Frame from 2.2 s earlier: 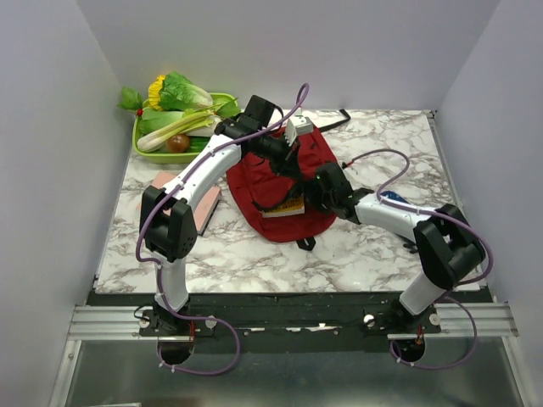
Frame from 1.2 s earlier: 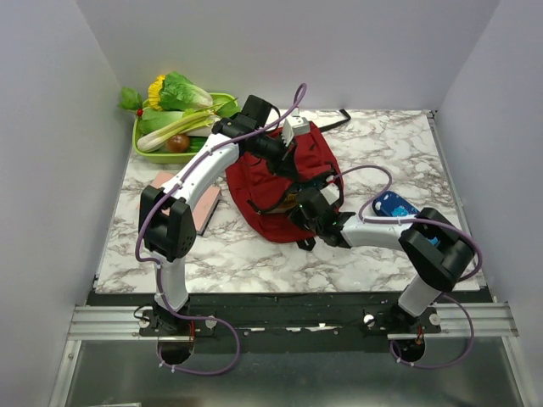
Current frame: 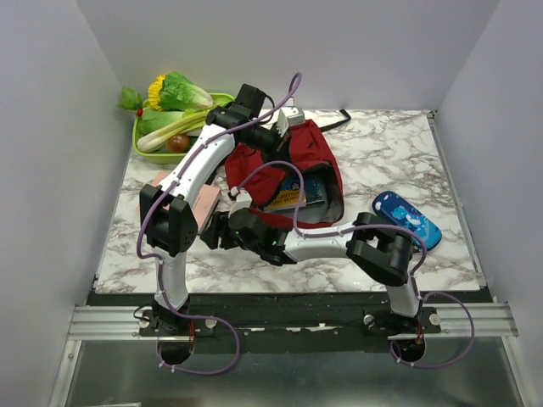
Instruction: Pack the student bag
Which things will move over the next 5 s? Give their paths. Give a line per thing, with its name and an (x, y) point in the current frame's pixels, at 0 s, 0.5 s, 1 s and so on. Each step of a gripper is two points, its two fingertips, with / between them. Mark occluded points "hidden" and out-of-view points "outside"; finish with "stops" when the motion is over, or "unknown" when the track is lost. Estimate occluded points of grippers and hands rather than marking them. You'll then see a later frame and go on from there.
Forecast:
pink book: (182, 203) (181, 203) (176, 201) (177, 198) (215, 213) (258, 240) (296, 249) (307, 258) (305, 265) (300, 266) (289, 267)
robot's left gripper: (293, 168)/(293, 168) (292, 165)/(292, 165) (292, 163)/(292, 163) (295, 159)/(295, 159) (296, 158)/(296, 158) (301, 157)/(301, 157) (306, 155)/(306, 155) (301, 177)/(301, 177) (303, 176)/(303, 176) stops
robot's right gripper: (202, 236)/(217, 233) (201, 227)/(214, 225) (195, 226)/(204, 224) (201, 225)/(201, 225) (238, 244)/(238, 244) (281, 272)/(281, 272) (337, 266)/(337, 266) (342, 264)/(353, 269) (337, 269)/(357, 283) (326, 260)/(344, 272) (319, 262)/(325, 265)

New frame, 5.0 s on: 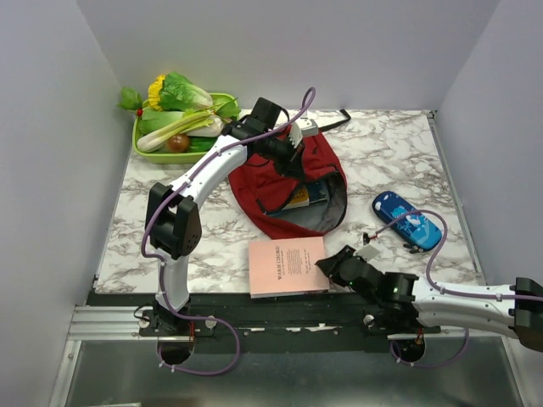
pink book: (288, 267) (301, 260) (333, 248) (347, 228) (343, 209) (345, 220) (357, 230) (366, 244) (365, 246) (357, 244) (345, 238)
robot's left gripper: (305, 177)/(305, 177) (305, 177)/(305, 177) (306, 177)/(306, 177) (306, 177)/(306, 177) (305, 181)/(305, 181) (305, 181)/(305, 181) (305, 182)/(305, 182) (305, 183)/(305, 183) (303, 186)/(303, 186) stops
robot's right gripper: (319, 262)/(324, 265) (324, 257)/(324, 257) (362, 230)/(362, 230) (359, 199)/(359, 199) (355, 199)/(355, 199) (332, 188)/(342, 194) (346, 175)/(372, 189) (383, 232)/(404, 256) (392, 247)/(411, 272) (368, 246)/(389, 268) (337, 225)/(359, 244)

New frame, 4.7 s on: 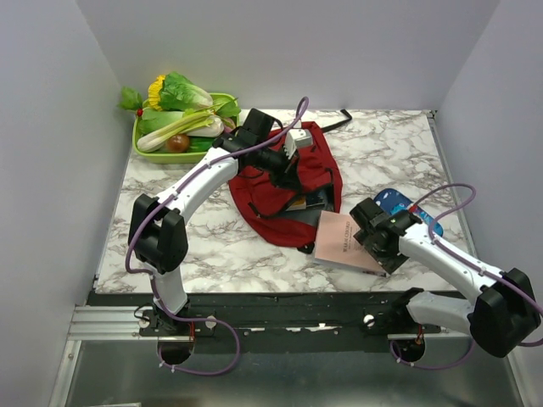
pink book: (353, 243) (341, 236) (341, 235) (342, 235) (340, 231) (336, 223) (335, 218) (337, 213) (324, 204) (311, 196) hidden
robot's left gripper: (303, 189)/(303, 189) (300, 186)/(300, 186) (298, 187)/(298, 187) (298, 187)/(298, 187) (299, 184)/(299, 184) (300, 182)/(300, 182) (301, 181)/(301, 181) (301, 181)/(301, 181) (302, 179)/(302, 179) (303, 179)/(303, 179) (305, 172)/(305, 172)
robot's right gripper: (364, 243)/(384, 265) (333, 211)/(353, 231) (342, 231)/(360, 253) (331, 246)/(348, 270) (338, 240)/(342, 252) (336, 241)/(337, 243) (334, 233)/(334, 233) (333, 228)/(333, 228) (326, 219)/(326, 219) (309, 211)/(309, 211) (280, 183)/(280, 183)

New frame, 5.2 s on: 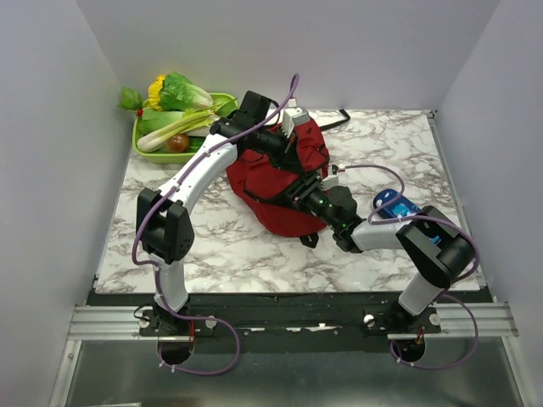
pink book: hidden (299, 194) (300, 194) (298, 193) (287, 184) (283, 182) (284, 182) (285, 181) stops
robot's right gripper: (274, 182)/(276, 187) (304, 189)/(306, 191) (336, 208)/(336, 209) (345, 188)/(345, 188) (319, 176)/(319, 176) (323, 163)/(330, 171) (324, 196)/(324, 196) (308, 204)/(308, 204) (349, 168)/(365, 184) (425, 176)/(437, 202) (430, 195)/(443, 218)

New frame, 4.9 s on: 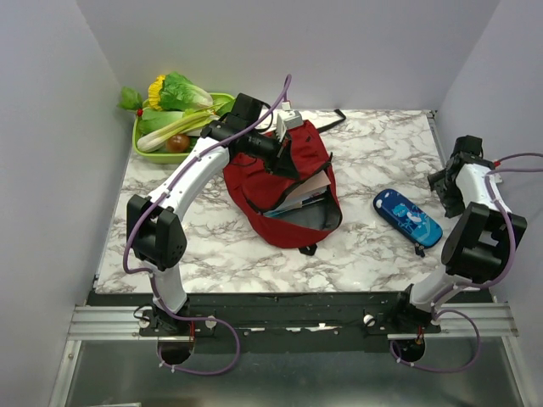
blue pencil case: (408, 218) (408, 218) (408, 218) (408, 218) (401, 218) (375, 221) (361, 223) (359, 223) (350, 219) stops
robot's right gripper: (434, 192)/(447, 216) (404, 209)/(415, 235) (433, 169)/(444, 196) (439, 202)/(449, 226) (428, 212)/(440, 235) (389, 219)/(401, 245) (383, 211)/(397, 236) (363, 210)/(375, 231) (343, 220)/(352, 237) (345, 210)/(357, 225) (348, 216)/(369, 231)

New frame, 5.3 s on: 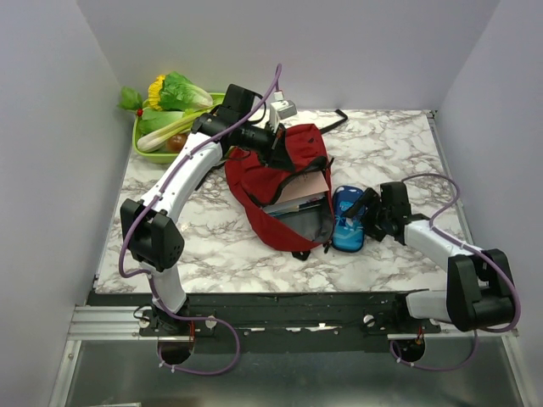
blue pencil case: (348, 219) (338, 215) (341, 216) (344, 207) (330, 203) (314, 209) (300, 213) (292, 216) stops
robot's left gripper: (295, 168)/(295, 168) (294, 169)/(294, 169) (296, 169)/(296, 169) (297, 170)/(297, 170) (299, 169)/(299, 169) (299, 168)/(299, 168) (299, 167)/(299, 167) (298, 167)/(298, 167) (299, 167)/(299, 167) (292, 177)/(293, 180) (244, 180)/(246, 187)
robot's right gripper: (344, 215)/(361, 230) (335, 210)/(345, 223) (333, 214)/(343, 227) (345, 207)/(348, 210) (327, 208)/(332, 210) (312, 213)/(317, 212) (303, 213)/(307, 208) (287, 213)/(290, 207) (291, 229)/(307, 208) (303, 204)/(324, 189) (287, 214)/(306, 202)

